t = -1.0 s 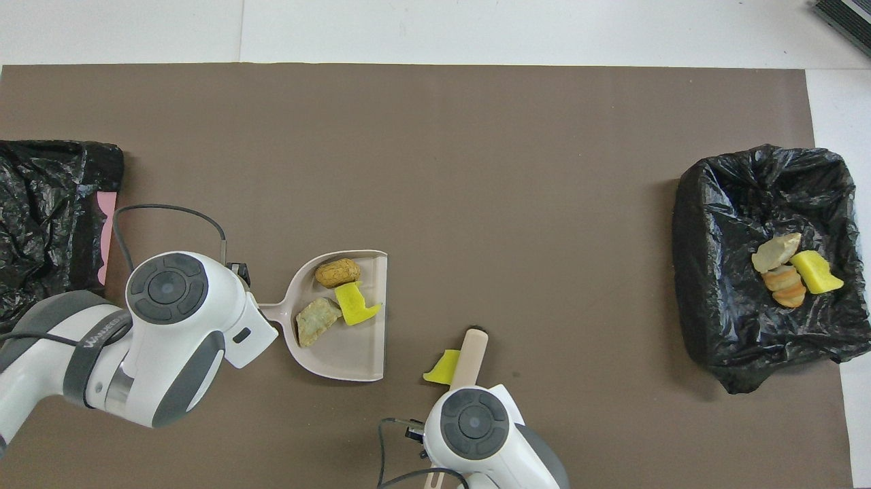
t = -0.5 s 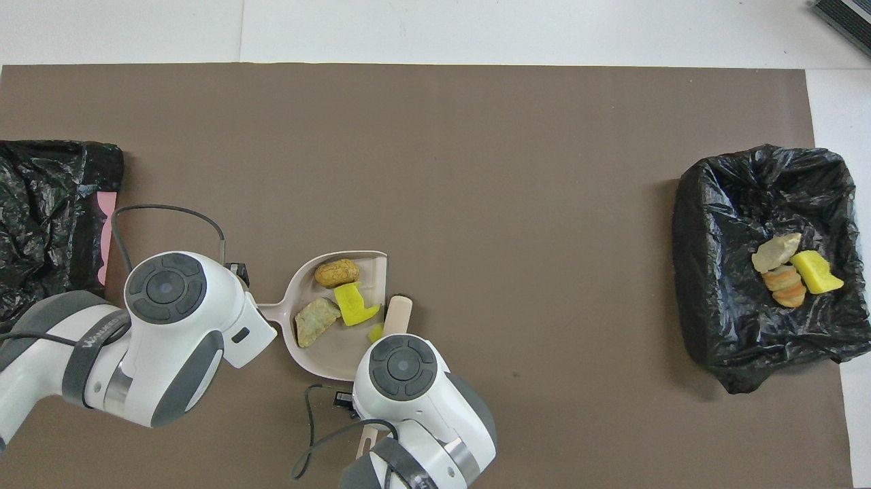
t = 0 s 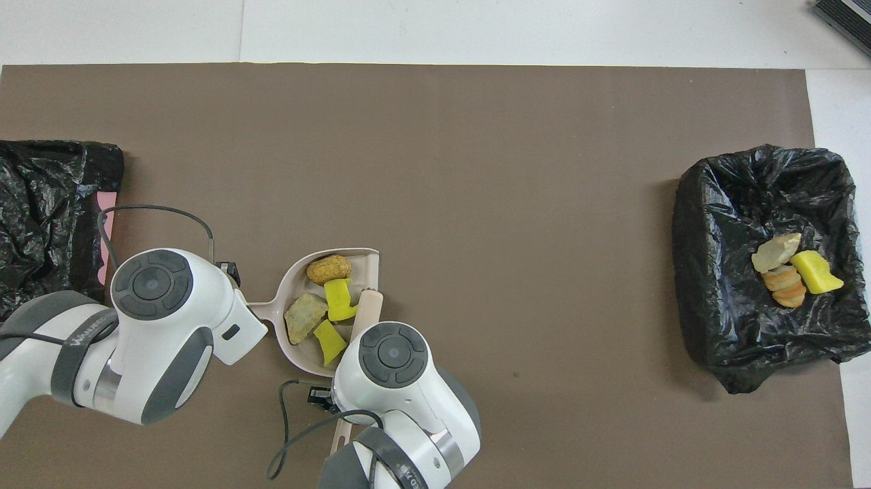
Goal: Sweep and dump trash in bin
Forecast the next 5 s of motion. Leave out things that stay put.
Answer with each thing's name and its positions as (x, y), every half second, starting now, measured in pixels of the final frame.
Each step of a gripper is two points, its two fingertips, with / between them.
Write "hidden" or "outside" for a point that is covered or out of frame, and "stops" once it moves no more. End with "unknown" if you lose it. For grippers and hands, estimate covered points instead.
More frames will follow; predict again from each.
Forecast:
beige dustpan: (323, 311) (308, 299) (254, 267) (120, 233) (0, 220) hidden hidden hidden (0, 179) (95, 153) (216, 142)
beige hand brush: (355, 371) (379, 380) (375, 408) (375, 420) (379, 414) stops
small yellow sponge scrap: (329, 342) (319, 329) (265, 299) (140, 271) (3, 262) hidden hidden hidden hidden hidden hidden
L-shaped yellow sponge scrap: (340, 300) (334, 290) (280, 256) (146, 221) (0, 208) hidden (11, 224) (10, 224) hidden (9, 224) hidden
brown oval nugget: (329, 269) (312, 258) (257, 224) (151, 192) hidden hidden (0, 194) (20, 191) hidden (19, 187) hidden
pale greenish-tan chunk: (305, 316) (293, 307) (237, 276) (135, 253) hidden hidden hidden hidden hidden hidden hidden
robot's left gripper: (234, 317)/(235, 300) (221, 311)/(221, 293) (168, 282)/(168, 264) (4, 270)/outside outside outside outside outside outside outside (160, 214)/(142, 204)
robot's right gripper: (355, 411)/(341, 408) (384, 422)/(369, 421) (389, 453)/(374, 454) (386, 466)/(372, 467) (388, 455)/(373, 456) (390, 451)/(376, 451) (394, 451)/(380, 451) (416, 438)/(366, 440) (472, 379)/(410, 382) (545, 313)/(482, 320) (672, 246)/(606, 262)

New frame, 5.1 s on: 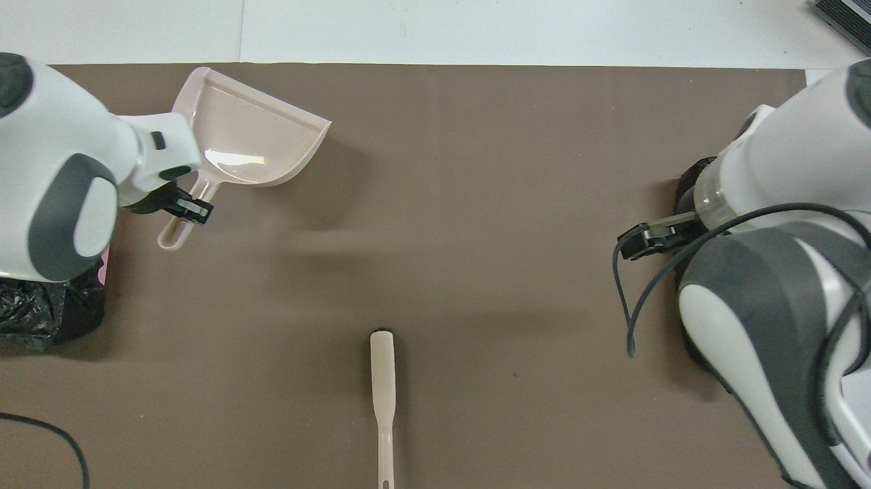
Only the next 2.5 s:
beige dustpan: (242, 140) (331, 144) (382, 154) (383, 163) stops
robot's left gripper: (198, 215)/(180, 207) (324, 208)/(306, 205) (379, 221)/(362, 220) (381, 222)/(363, 221) (383, 206)/(333, 204) (254, 169)/(189, 165)
robot's right gripper: (699, 237)/(631, 251) (780, 225)/(706, 231) (822, 230)/(748, 227) (820, 231)/(745, 229) (824, 231)/(750, 229) (831, 232)/(757, 228)

